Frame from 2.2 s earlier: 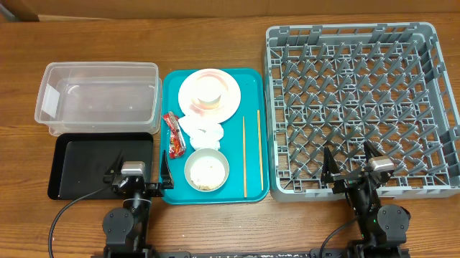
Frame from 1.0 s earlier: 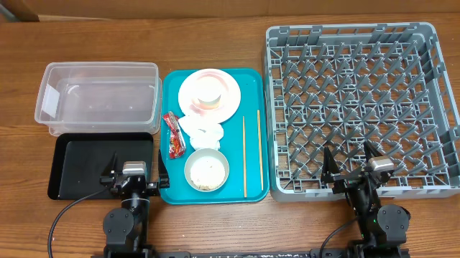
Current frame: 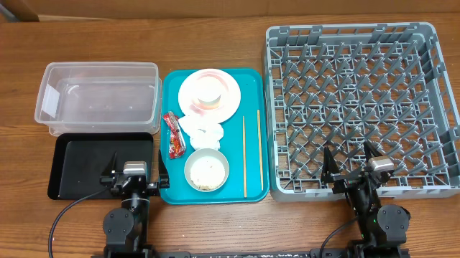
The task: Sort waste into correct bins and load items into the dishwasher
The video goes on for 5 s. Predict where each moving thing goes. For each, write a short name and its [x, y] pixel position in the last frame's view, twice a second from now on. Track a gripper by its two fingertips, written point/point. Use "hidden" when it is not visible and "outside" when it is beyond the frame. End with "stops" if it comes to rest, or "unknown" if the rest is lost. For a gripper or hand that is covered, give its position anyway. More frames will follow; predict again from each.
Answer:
robot's left gripper: [118, 152]/[159, 151] [118, 152]/[159, 151] [118, 152]/[159, 151] [117, 149]/[158, 149] [129, 144]/[171, 151] [147, 115]/[184, 116] [165, 124]/[195, 118] [170, 126]/[187, 122] [165, 136]/[183, 130] [172, 149]/[186, 144] [175, 153]/[188, 150]

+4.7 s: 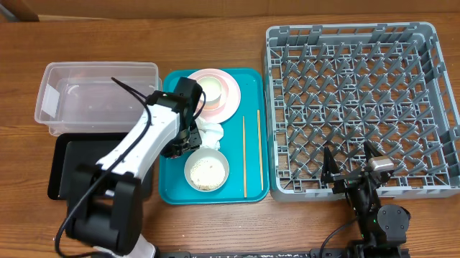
red wrapper: hidden hidden [171, 135] hidden hidden hidden hidden [105, 101] stops
robot's left gripper: [174, 152]/[188, 148] [176, 152]/[184, 151] [177, 147]/[177, 147] [145, 85]/[145, 85] [102, 97]/[102, 97] [94, 96]/[95, 96] [94, 109]/[111, 99] [141, 94]/[170, 81] [186, 117]/[222, 114] [187, 128]/[221, 126] [191, 131]/[218, 129]

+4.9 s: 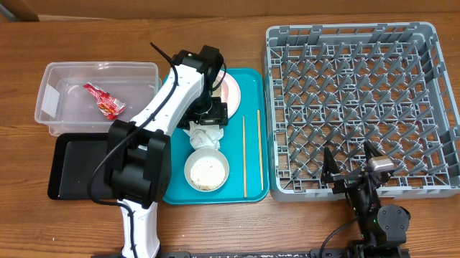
crumpled white napkin: [202, 132] [202, 132] [202, 132] [202, 132] [202, 132] hidden hidden hidden [129, 106] [130, 104] [131, 102]
robot's left gripper: [190, 129]/[220, 127] [191, 130]/[217, 128] [193, 132]/[218, 131] [188, 125]/[217, 123] [192, 137]/[219, 134] [191, 147]/[212, 145] [204, 135]/[204, 135] [158, 90]/[158, 90] [115, 110]/[136, 99] [163, 113]/[174, 109] [230, 164]/[245, 167]

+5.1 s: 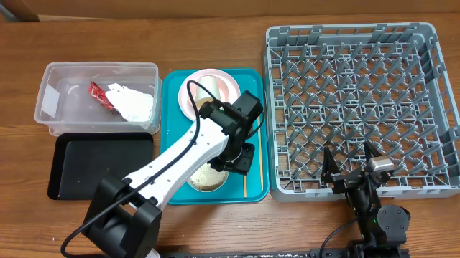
small grey bowl: [206, 170] [206, 170] [206, 170] [187, 158] [168, 146] [124, 143] [109, 141] [94, 139] [92, 133] stops
white rice: [207, 173] [207, 173] [207, 173] [188, 162] [169, 150] [125, 151] [113, 161] [101, 172] stops
robot's left gripper: [229, 168]/[243, 171] [225, 175]/[236, 176] [226, 178]/[232, 178] [227, 175]/[227, 175] [201, 146]/[201, 146] [133, 135]/[133, 135] [101, 142]/[101, 142] [91, 138]/[91, 138] [87, 132]/[87, 132] stops

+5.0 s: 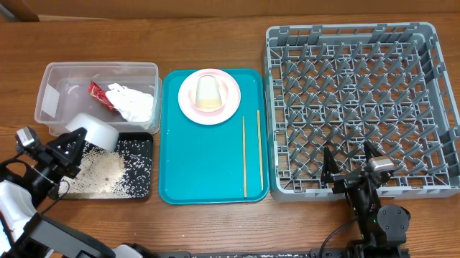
small grey bowl: [93, 132] [106, 142] [175, 142] [198, 151] [196, 157] stops
robot's left gripper: [85, 130]/[85, 130] [99, 135]/[99, 135] [188, 134]/[188, 134] [220, 151]/[220, 151] [218, 156]/[218, 156] [217, 158]/[217, 158] [206, 162]/[224, 161] [190, 111]/[221, 105] [108, 103]/[142, 81] [110, 110]/[144, 88] [110, 111]/[145, 89]
robot's right gripper: [325, 149]/[362, 142] [325, 149]/[362, 142] [325, 149]/[362, 142] [325, 149]/[362, 142] [325, 149]/[362, 142] [325, 149]/[362, 142] [325, 149]/[362, 142] [327, 146]/[365, 135] [312, 85]/[349, 78] [215, 140]/[245, 138] [237, 147]/[240, 146]

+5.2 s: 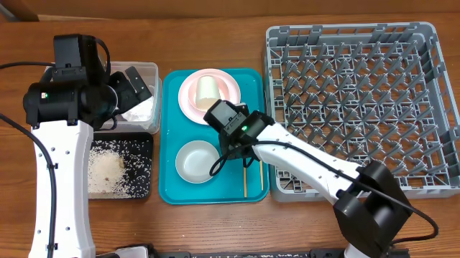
wooden chopstick: [244, 156] [244, 156] [244, 156] [244, 156] [243, 151] [253, 123] [302, 94] [300, 104] [295, 117] stops
robot's right gripper: [238, 147]/[241, 147] [239, 147]/[247, 146] [240, 147]/[248, 147] [241, 149]/[249, 149] [245, 147]/[245, 147] [252, 107]/[252, 107] [313, 83]/[313, 83] [303, 88]/[308, 88] [266, 98]/[273, 97] [228, 126]/[236, 124] [239, 132]/[250, 129]

